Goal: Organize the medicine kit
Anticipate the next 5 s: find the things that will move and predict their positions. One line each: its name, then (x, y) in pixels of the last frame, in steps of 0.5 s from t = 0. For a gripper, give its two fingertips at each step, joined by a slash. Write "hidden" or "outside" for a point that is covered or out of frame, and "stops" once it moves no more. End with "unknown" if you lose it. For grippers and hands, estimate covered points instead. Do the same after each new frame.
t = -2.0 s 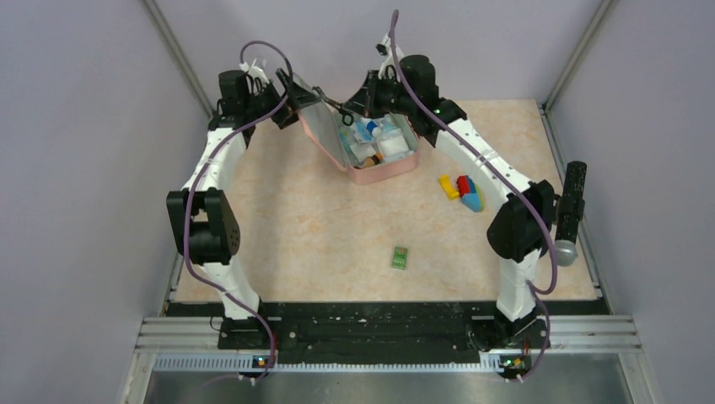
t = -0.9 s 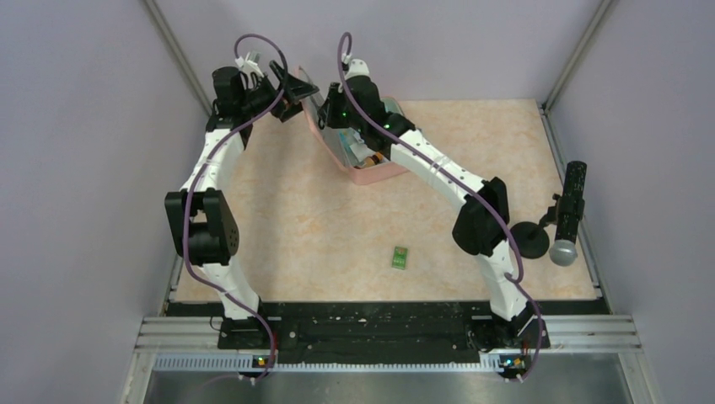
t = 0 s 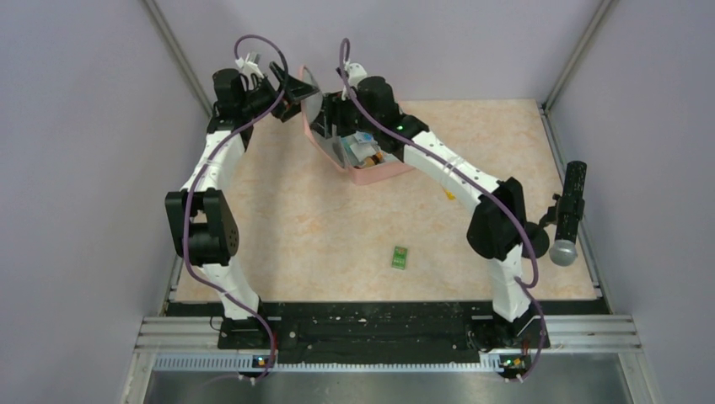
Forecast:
small green packet: (399, 258) (399, 258) (399, 258) (399, 258) (397, 258) (399, 258) (379, 220) (351, 141) (327, 99) hidden hidden
robot's left gripper: (308, 103)/(317, 88) (304, 110)/(313, 94) (303, 117)/(313, 102) (303, 119)/(313, 104) (302, 123)/(313, 108) (301, 125)/(313, 110) (304, 115)/(315, 101) (305, 111)/(316, 99) stops
robot's right gripper: (312, 126)/(329, 121) (367, 173)/(372, 159) (408, 244)/(397, 226) (409, 256)/(393, 243) (404, 259)/(389, 251) (403, 256)/(394, 250) (392, 227)/(388, 220) (353, 143)/(354, 135) (325, 106)/(330, 102) (315, 107)/(323, 105) (309, 117)/(319, 115)

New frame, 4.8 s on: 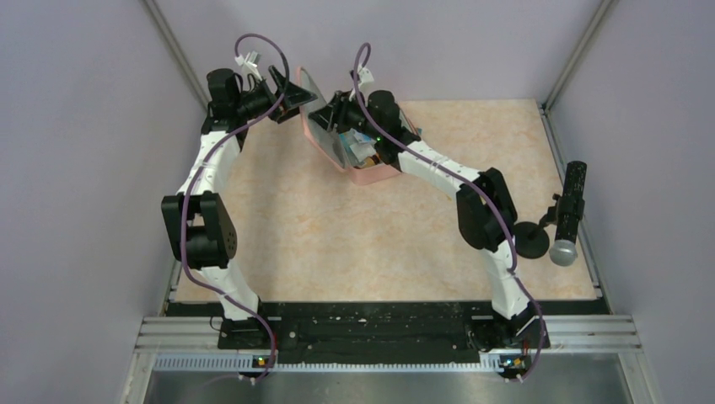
pink medicine kit case: (360, 134) (359, 134) (356, 135) (354, 136) (349, 150) (341, 175) (353, 187) stops
robot's left gripper: (306, 107)/(316, 95) (305, 108)/(316, 97) (301, 116)/(314, 106) (301, 128)/(311, 122) (300, 136)/(301, 135) (299, 153)/(312, 150) (342, 153)/(358, 160) (310, 205)/(323, 221) (298, 205)/(313, 223) (285, 181)/(303, 198) (269, 158)/(289, 174)
robot's right gripper: (309, 117)/(318, 115) (313, 116)/(326, 111) (374, 119)/(389, 116) (413, 144)/(425, 143) (416, 154)/(417, 154) (384, 211)/(396, 201) (418, 153)/(430, 148) (407, 146)/(418, 143) (371, 149)/(380, 144) (386, 164)/(390, 162) (390, 167)/(395, 163)

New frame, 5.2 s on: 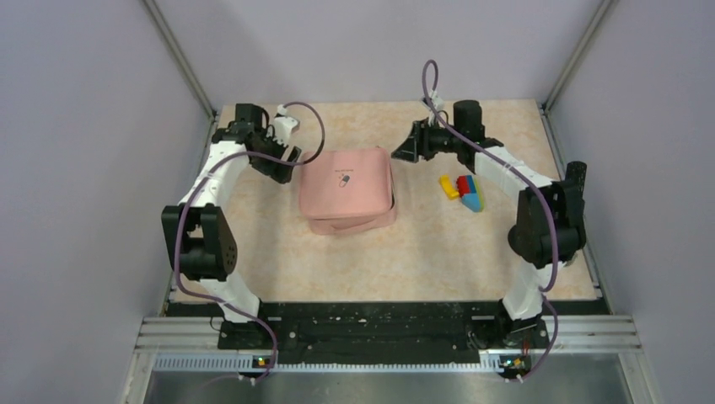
pink medicine kit case: (347, 191) (347, 191) (353, 189) (349, 192) (346, 193) (346, 193) (347, 193) (345, 192) (341, 190) (339, 189) (334, 186)
robot's left gripper: (267, 166)/(290, 179) (289, 198)/(307, 200) (306, 198)/(312, 193) (307, 202)/(315, 198) (302, 196)/(313, 194) (287, 212)/(303, 206) (301, 225)/(314, 220) (291, 201)/(306, 198) (279, 172)/(295, 171) (290, 207)/(305, 200) (291, 182)/(305, 176)
robot's right gripper: (392, 156)/(400, 152) (391, 175)/(400, 174) (389, 185)/(397, 185) (386, 187)/(391, 186) (384, 187)/(388, 185) (387, 167)/(395, 163) (377, 157)/(387, 153) (385, 178)/(392, 175) (403, 190)/(406, 180) (393, 186)/(393, 172) (386, 213)/(383, 198)

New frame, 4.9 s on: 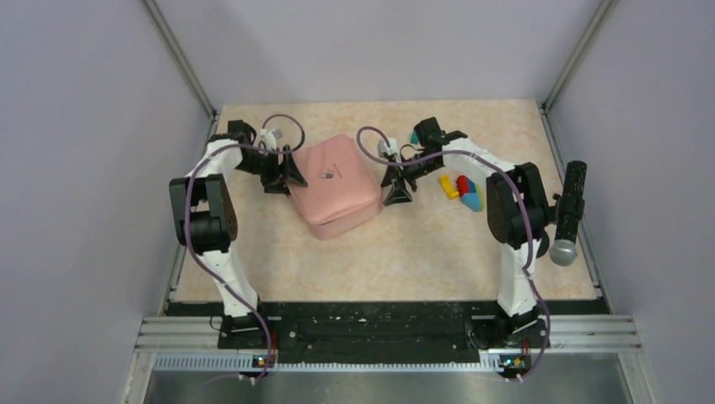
robot's left gripper: (293, 191)/(307, 184) (287, 184)/(303, 179) (284, 181)/(299, 179) (284, 186)/(300, 183) (285, 186)/(300, 183) (285, 187)/(300, 184) (284, 188)/(299, 187) (282, 194)/(298, 192) stops
robot's right gripper: (384, 205)/(381, 189) (389, 224)/(389, 210) (377, 204)/(377, 194) (378, 200)/(378, 199) (381, 197)/(382, 191) (384, 193)/(383, 187) (386, 192)/(385, 186) (381, 196)/(379, 191) (378, 198)/(377, 196) (380, 199)/(380, 199) (380, 185)/(380, 185)

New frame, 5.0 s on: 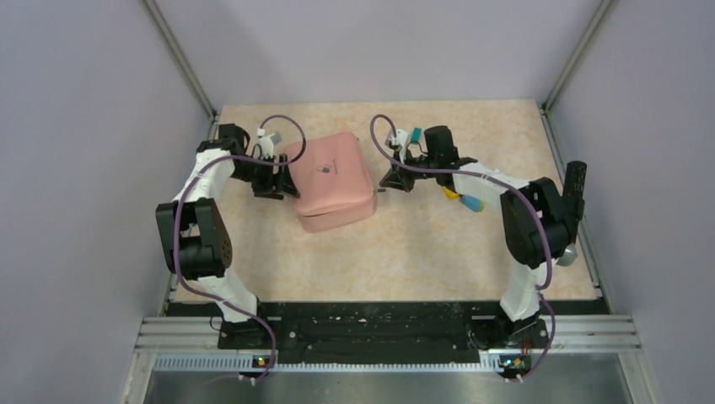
pink medicine kit case: (330, 182) (330, 182) (327, 182) (326, 181) (324, 180) (323, 179) (322, 179) (321, 179) (321, 179) (322, 175) (326, 168)
robot's right gripper: (380, 185)/(380, 185) (377, 192)/(377, 188) (374, 197)/(373, 192) (373, 208)/(372, 203) (366, 195)/(366, 194) (371, 193)/(371, 193) (371, 193)/(371, 192) (366, 199)/(366, 193) (365, 205)/(366, 196) (364, 200)/(364, 198) (373, 191)/(374, 190)

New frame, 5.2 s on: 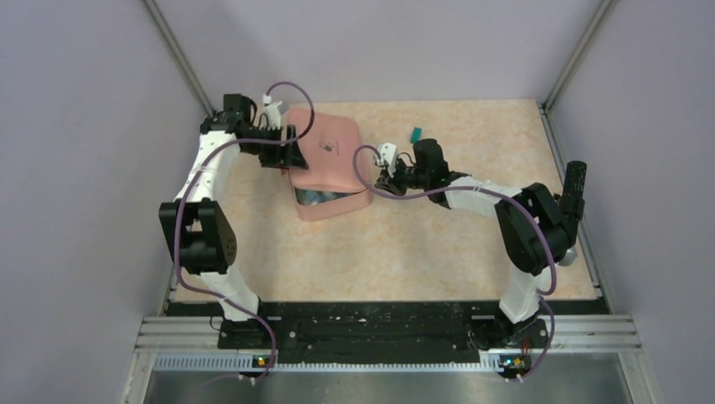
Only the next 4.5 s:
robot's left gripper: (292, 167)/(309, 166) (302, 165)/(319, 166) (296, 141)/(314, 142) (366, 158)/(372, 161) (369, 174)/(371, 182) (349, 179)/(354, 184) (311, 153)/(318, 155) (304, 159)/(312, 161) (304, 161)/(312, 163) (296, 158)/(308, 159)
robot's right gripper: (375, 185)/(376, 184) (377, 185)/(377, 184) (379, 183)/(379, 181) (379, 186)/(379, 185) (379, 186)/(379, 185) (368, 185)/(368, 184) (364, 201)/(367, 192) (361, 200)/(362, 192) (359, 193)/(359, 192) (362, 185)/(362, 185)

